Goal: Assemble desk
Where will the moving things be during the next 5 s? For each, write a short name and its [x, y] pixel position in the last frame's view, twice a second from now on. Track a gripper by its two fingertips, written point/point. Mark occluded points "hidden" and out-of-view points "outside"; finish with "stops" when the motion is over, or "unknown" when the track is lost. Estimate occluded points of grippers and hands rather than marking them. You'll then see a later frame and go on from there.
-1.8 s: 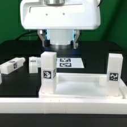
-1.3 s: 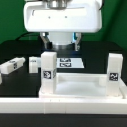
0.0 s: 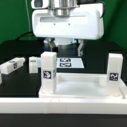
gripper: [56, 53]/[77, 55] [56, 57]/[74, 60] [51, 56]/[69, 60] [56, 55]/[73, 61] [58, 54]/[72, 62] [65, 51]/[73, 63] [74, 53]/[83, 65] [78, 56]/[85, 67] [79, 59]/[87, 70] [79, 57]/[86, 70] [79, 57]/[86, 71]

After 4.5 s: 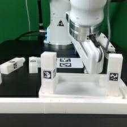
white desk top with two attached legs: [81, 85] [81, 85] [81, 85] [81, 85] [81, 85] [81, 85] [81, 85] [82, 86] [78, 84] [75, 81] [73, 78]
gripper: [79, 57]/[86, 70] [79, 57]/[86, 71] [74, 57]/[82, 68] [71, 62]/[78, 70] [70, 71]/[76, 81] [69, 74]/[74, 84] [70, 78]/[71, 79] [70, 78]/[70, 79] [61, 76]/[63, 78] [55, 76]/[57, 77] [51, 76]/[53, 76]

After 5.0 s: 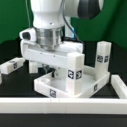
white desk top with two attached legs: [73, 78] [72, 77] [77, 75] [74, 74] [71, 73] [64, 72] [68, 74] [77, 79] [79, 81] [80, 83] [80, 84]
gripper: [51, 76]/[53, 76] [50, 76]/[52, 76] [54, 80]/[56, 80] [52, 81]/[54, 80] [58, 82]/[60, 81] [55, 82]/[56, 81] [70, 87]/[70, 86] [83, 95]/[83, 94] [80, 96]/[80, 94] [85, 97]/[85, 95] [85, 96]/[84, 95]

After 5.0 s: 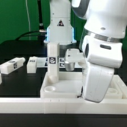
white desk top with two attached legs: [80, 84] [80, 84] [79, 84] [73, 83] stops
gripper: [85, 96]/[84, 95] [82, 89]/[81, 77] [61, 72]/[63, 63] [48, 71]/[53, 62] [42, 67]/[57, 61] [26, 43]/[48, 41] [20, 40]/[43, 40] [5, 36]/[28, 35] [5, 39]/[27, 38] [10, 45]/[30, 43] [13, 48]/[32, 46]

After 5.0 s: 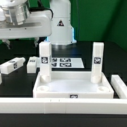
white desk top with two attached legs: [73, 83] [73, 83] [72, 84] [72, 84] [72, 84] [73, 84] [77, 84] [78, 84] [79, 84] [80, 85] [80, 85]
gripper: [13, 48]/[32, 46] [12, 49]/[30, 47] [7, 50]/[25, 48] [7, 51]/[25, 50] [7, 51]/[24, 51] [9, 52]/[26, 52] [11, 54]/[28, 54] [17, 55]/[34, 56] [16, 56]/[34, 56] [14, 56]/[33, 57] [13, 58]/[32, 59]

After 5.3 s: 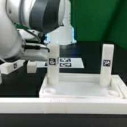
white desk top with two attached legs: [81, 86] [80, 85] [80, 85] [80, 85] [80, 85] [80, 85] [79, 85] [78, 85] [78, 84] [77, 84] [81, 85]
white desk leg: [32, 65] [32, 65] [32, 65] [32, 65] [32, 65] [32, 65] [32, 65] [32, 65] [31, 65] [29, 64] [26, 60]
gripper: [12, 58]/[31, 60] [13, 58]/[30, 60] [14, 57]/[31, 59] [18, 56]/[35, 58] [18, 58]/[35, 60] [18, 61]/[35, 63] [19, 63]/[36, 65] [19, 64]/[36, 66] [20, 65]/[36, 68] [24, 66]/[32, 67] [21, 63]/[28, 64]

